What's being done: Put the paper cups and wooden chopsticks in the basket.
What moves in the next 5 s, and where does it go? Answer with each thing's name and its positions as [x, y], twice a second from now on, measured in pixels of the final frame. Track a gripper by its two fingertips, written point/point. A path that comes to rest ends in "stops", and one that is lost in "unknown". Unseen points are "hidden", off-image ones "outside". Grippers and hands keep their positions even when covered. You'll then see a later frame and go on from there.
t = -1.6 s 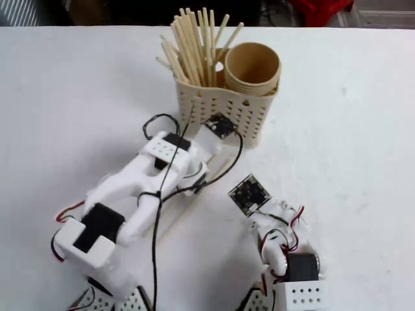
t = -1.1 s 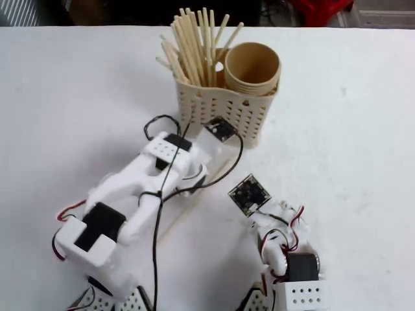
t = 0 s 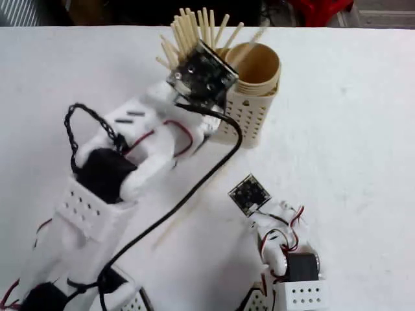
wooden chopstick: [205, 101] [206, 86] [208, 70] [210, 62] [212, 65] stops
wooden chopstick: [192, 203] [192, 203] [192, 203] [192, 203] [192, 203] [192, 203] [192, 203] [192, 203] [184, 199] [180, 198] hidden
left gripper: [200, 99]/[206, 103] [199, 77]/[205, 81] [197, 56]/[204, 58] [192, 51]/[202, 53] [184, 70]/[196, 74] [180, 165]/[189, 172] [184, 197]/[193, 206] [184, 199]/[194, 208] [182, 197]/[187, 202] [178, 195]/[184, 200] [166, 181]/[171, 185]

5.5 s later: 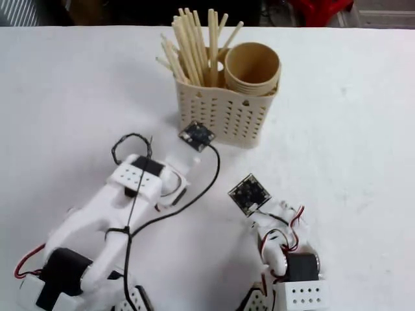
left gripper: [163, 193]/[168, 198] [163, 188]/[171, 195] [164, 184]/[175, 193] [170, 181]/[181, 189] [170, 185]/[181, 193] [170, 185]/[182, 194] [168, 184]/[185, 198] [169, 184]/[179, 192] [166, 167]/[172, 172] [160, 141]/[166, 145] [160, 105]/[166, 108]

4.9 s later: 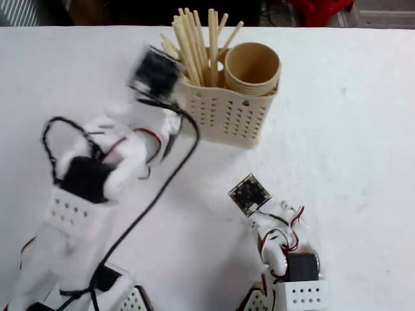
wooden chopstick: hidden hidden [198, 57] [199, 59] [201, 62] [203, 65] stops
left gripper: [156, 119]/[161, 123] [179, 46]/[186, 49] [186, 27]/[197, 30] [168, 57]/[181, 60] [145, 96]/[158, 99] [123, 135]/[135, 138] [117, 164]/[128, 167] [115, 192]/[124, 194] [114, 214]/[121, 216] stops

